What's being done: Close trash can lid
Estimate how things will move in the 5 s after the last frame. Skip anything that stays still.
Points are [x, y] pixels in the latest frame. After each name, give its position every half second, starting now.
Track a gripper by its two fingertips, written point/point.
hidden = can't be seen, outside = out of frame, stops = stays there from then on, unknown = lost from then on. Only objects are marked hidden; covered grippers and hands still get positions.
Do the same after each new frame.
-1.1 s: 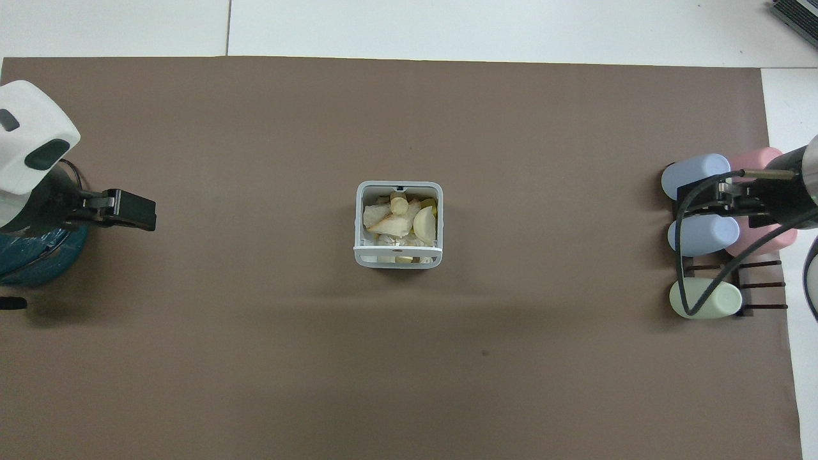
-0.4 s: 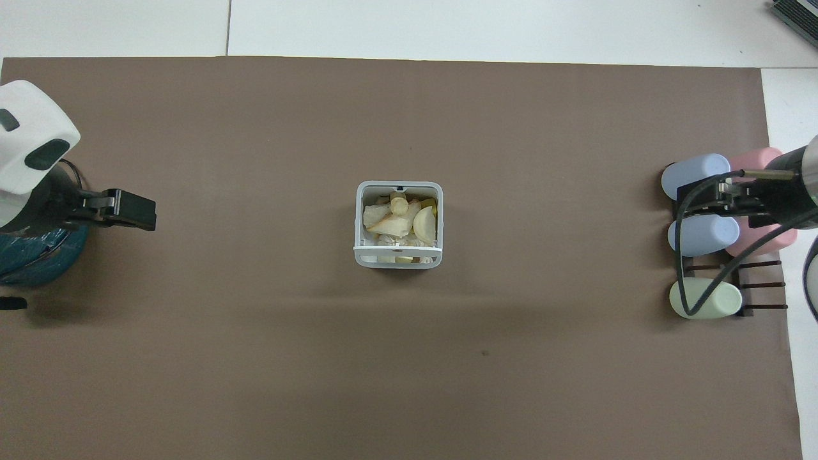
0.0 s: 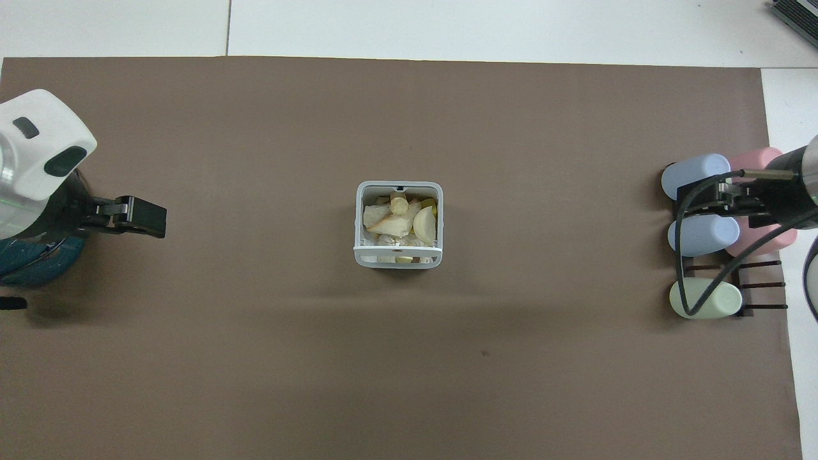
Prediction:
white trash can lid: [399, 253] [399, 253] [399, 253] [399, 244] [399, 231] [399, 226] stops
left gripper: [165, 220]/[165, 226] [182, 225]/[182, 231] [362, 299]/[362, 305] [385, 265]/[385, 272] [413, 219]/[415, 225] [416, 208]/[417, 214] [417, 204]/[418, 211] [403, 194]/[404, 200] [374, 172]/[377, 179] [325, 153]/[328, 159] [206, 157]/[206, 163]

